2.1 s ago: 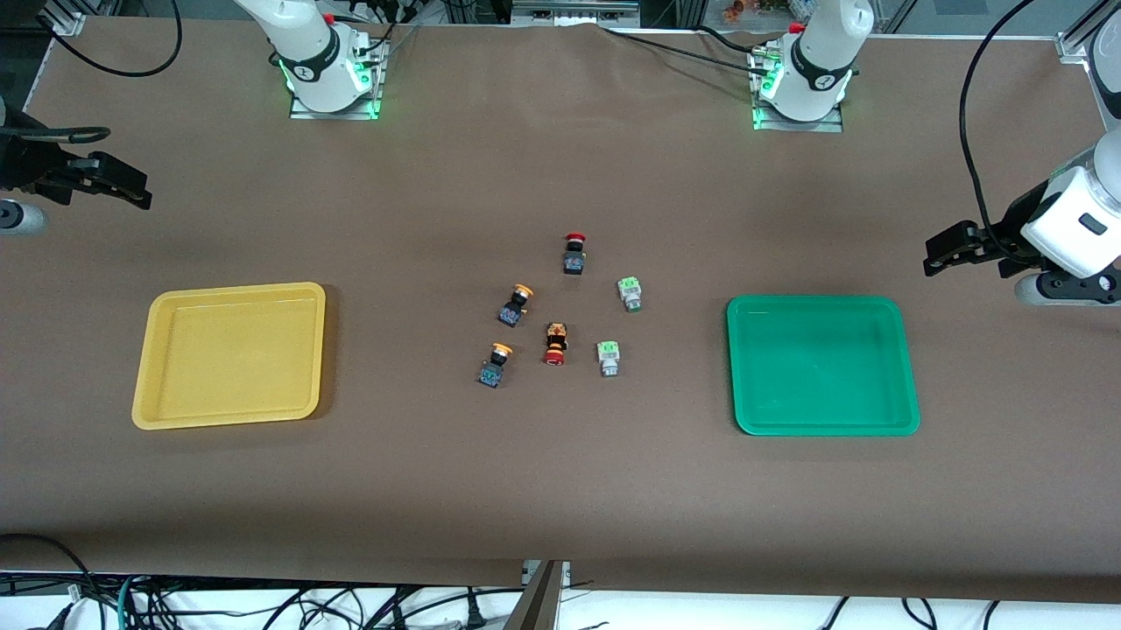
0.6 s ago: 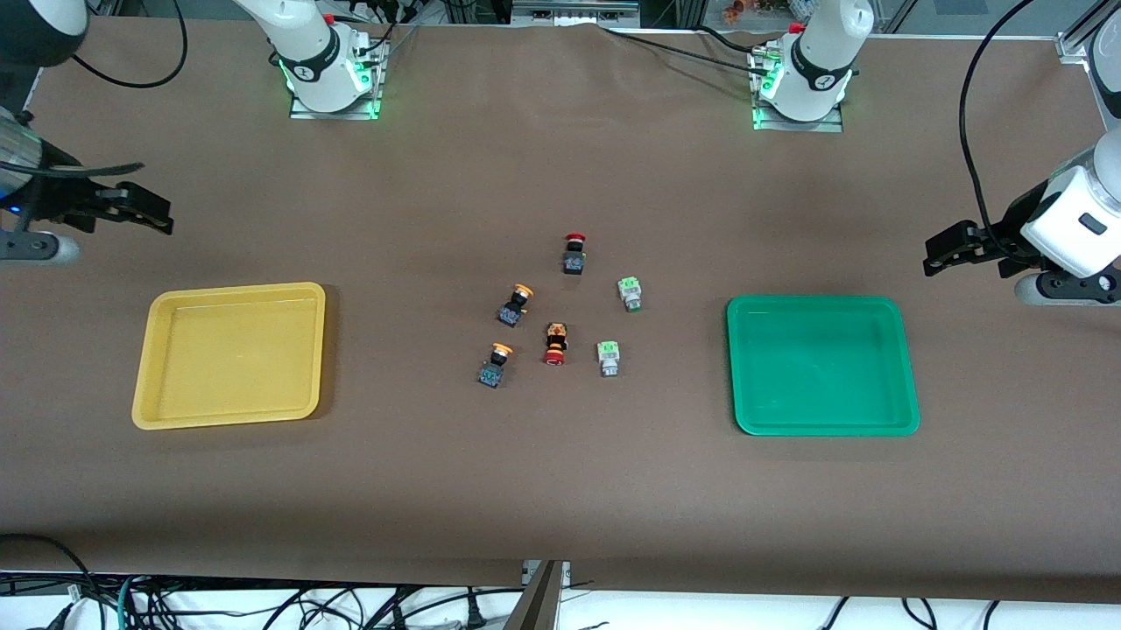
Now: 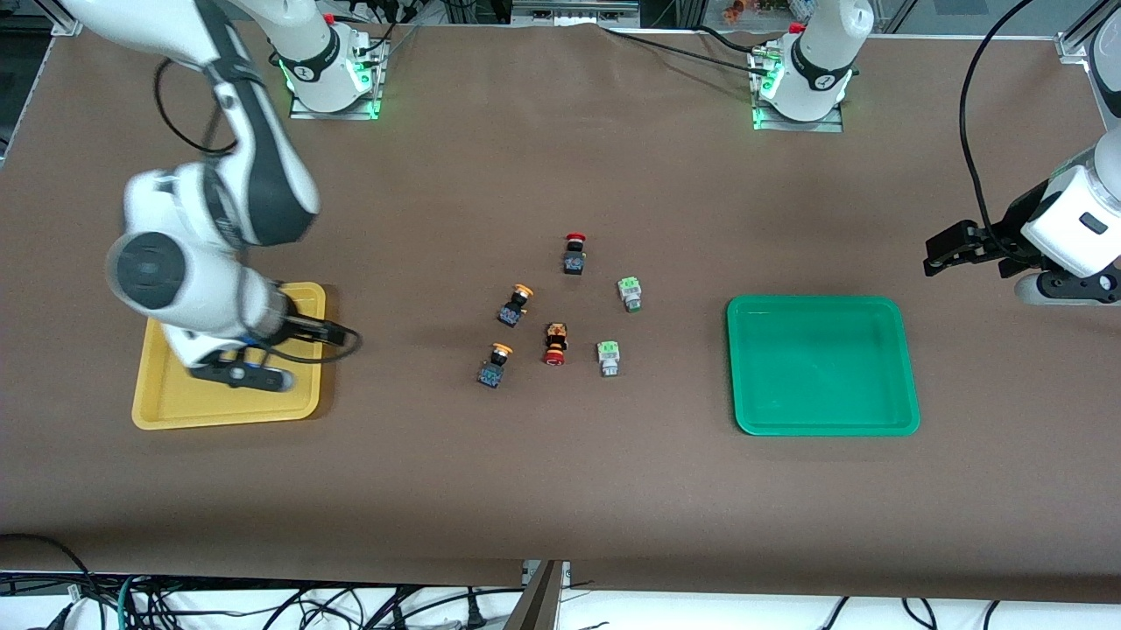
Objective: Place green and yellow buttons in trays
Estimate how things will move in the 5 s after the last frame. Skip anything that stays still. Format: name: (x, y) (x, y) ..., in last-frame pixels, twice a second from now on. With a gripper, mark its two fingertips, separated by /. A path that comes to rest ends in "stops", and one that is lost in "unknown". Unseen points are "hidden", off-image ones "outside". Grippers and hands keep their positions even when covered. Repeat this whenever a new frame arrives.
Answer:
yellow-capped button: (496, 364) (496, 364) (496, 364) (499, 368) (421, 366) (330, 361) (238, 357) hidden hidden hidden (229, 350)
robot's left gripper: (928, 269)/(996, 270) (927, 269)/(996, 270) (930, 271)/(999, 271) (896, 291)/(961, 289) (781, 315)/(841, 312) (691, 313)/(740, 303) (632, 293)/(674, 278) (612, 292)/(653, 278) (611, 292)/(647, 279) (624, 296)/(642, 291) (738, 329)/(760, 327)
robot's right gripper: (281, 329)/(334, 340) (433, 340)/(476, 361) (465, 360)/(503, 380) (488, 373)/(506, 381) (458, 385)/(477, 392) (325, 383)/(347, 384) (227, 367)/(249, 364) (210, 357)/(230, 355) (235, 358)/(282, 357) (371, 331)/(416, 344) (476, 310)/(516, 330)

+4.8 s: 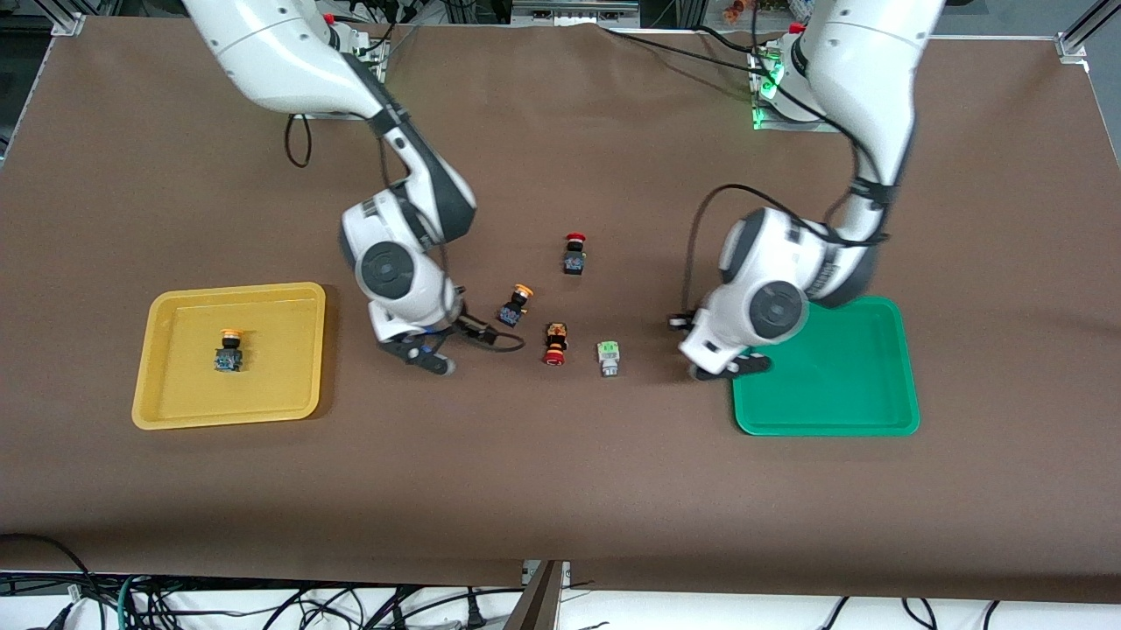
yellow-capped button: (515, 304) (515, 304) (515, 304) (449, 316) (335, 338) (283, 348) stops
green and white button: (608, 357) (608, 357) (608, 357) (608, 357) (608, 357) hidden hidden hidden hidden (792, 369) (792, 369)
robot's left gripper: (682, 321)/(702, 318) (783, 341)/(805, 341) (821, 363)/(847, 366) (756, 368)/(802, 373) (635, 343)/(682, 335) (581, 345)/(624, 331) (585, 349)/(616, 339) (613, 354)/(632, 350) (759, 355)/(781, 356) (781, 355)/(811, 357) (803, 346)/(853, 349)
robot's right gripper: (440, 320)/(482, 338) (490, 305)/(530, 324) (497, 308)/(528, 322) (470, 334)/(489, 341) (312, 359)/(333, 361) (266, 357)/(287, 356) (224, 364)/(276, 362) (161, 331)/(223, 330) (108, 256)/(181, 254) (84, 203)/(160, 202) (86, 199)/(161, 198)

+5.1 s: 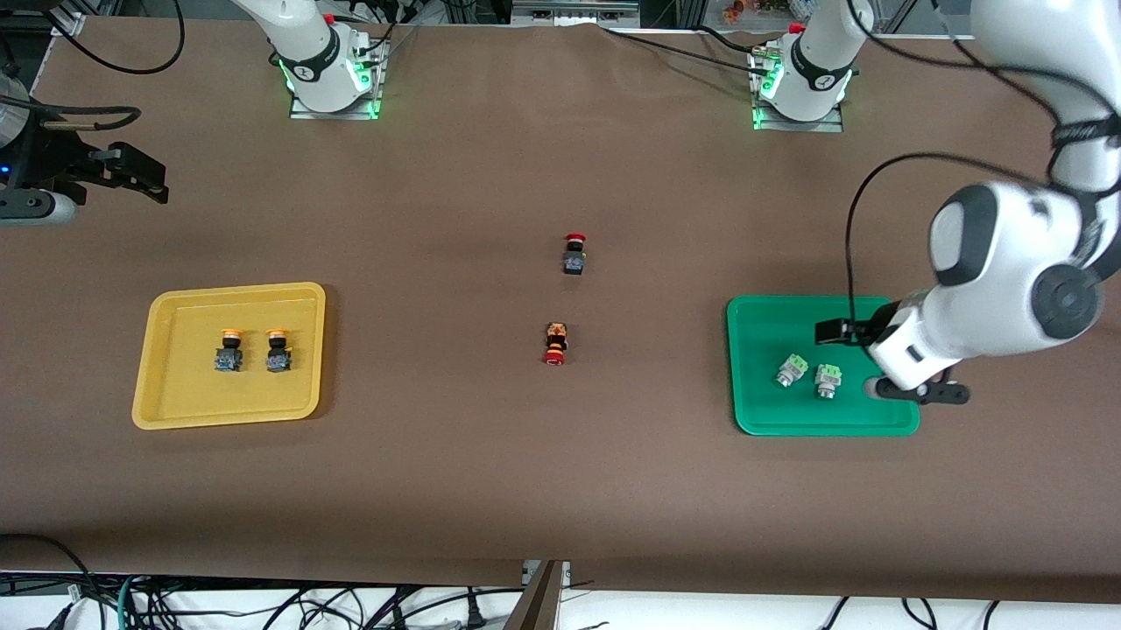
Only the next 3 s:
robot's left gripper: (818, 338)/(871, 342) (870, 267)/(933, 275) (893, 241)/(959, 240) (903, 239)/(969, 236) stops

